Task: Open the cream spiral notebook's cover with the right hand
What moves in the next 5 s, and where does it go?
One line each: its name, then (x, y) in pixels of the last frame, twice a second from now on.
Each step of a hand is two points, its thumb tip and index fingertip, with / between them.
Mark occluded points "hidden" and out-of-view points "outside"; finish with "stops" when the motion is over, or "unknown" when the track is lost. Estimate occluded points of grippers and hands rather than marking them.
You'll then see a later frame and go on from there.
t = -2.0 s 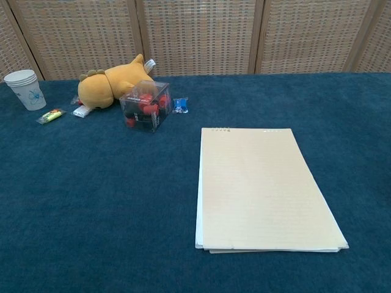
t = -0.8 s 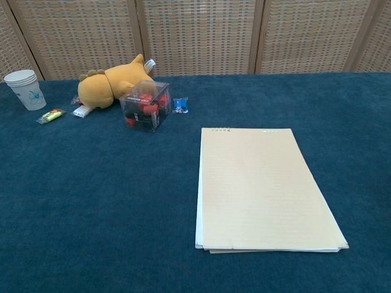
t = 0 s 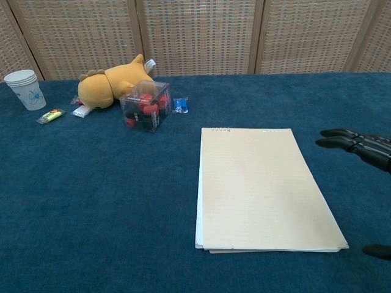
cream spiral notebook: (261, 190) (261, 190) (261, 190) (261, 190) (261, 190) (261, 190) (259, 184) (255, 174) (254, 172) (254, 172) (251, 166)
five-fingered robot hand: (362, 249)/(316, 142) (327, 251)/(285, 155) (315, 252)/(277, 161) (302, 253)/(268, 166) (292, 258)/(259, 172) (285, 256)/(256, 174) (281, 239)/(256, 169) (279, 214)/(257, 158) (279, 208)/(255, 152) (277, 205)/(252, 146) (275, 192)/(258, 157)

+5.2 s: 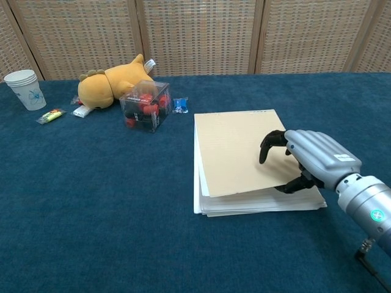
cream spiral notebook: (250, 164) (247, 160) (246, 159) (247, 159) (251, 172) (257, 187) (269, 198) (285, 207) (301, 212) (312, 214) (317, 215)
five-fingered robot hand: (274, 186)/(261, 163) (272, 170)/(270, 159) (271, 153)/(275, 149) (272, 154)/(277, 151) (278, 174)/(283, 170) (295, 195)/(298, 187) (323, 211)/(321, 199) (355, 225)/(348, 208) (384, 226)/(377, 208) (390, 221)/(390, 204) outside

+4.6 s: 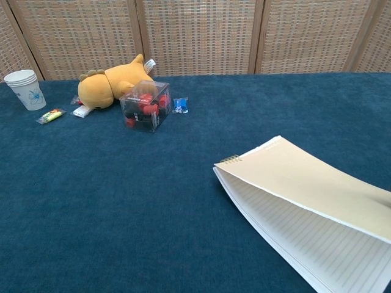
cream spiral notebook: (314, 215) (318, 215) (322, 216) (320, 211) (313, 201) (302, 191) (290, 183) (283, 180) (276, 176) (268, 171) (261, 165)
five-fingered robot hand: outside outside outside outside outside (326, 109)/(326, 98) (277, 88)/(282, 81) (247, 83)/(251, 78) (220, 80)/(223, 74) (202, 82)/(195, 63) (189, 83)/(163, 34)

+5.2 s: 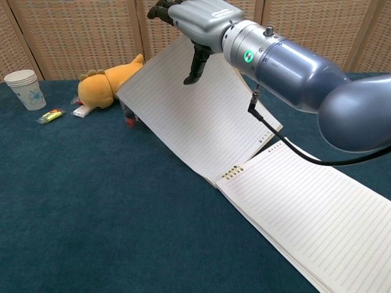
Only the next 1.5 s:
cream spiral notebook: (260, 163) (263, 165) (275, 180) (275, 180)
five-fingered robot hand: (184, 82)/(148, 17) (191, 72)/(155, 2) (208, 85)/(173, 19) (293, 121)/(261, 48)

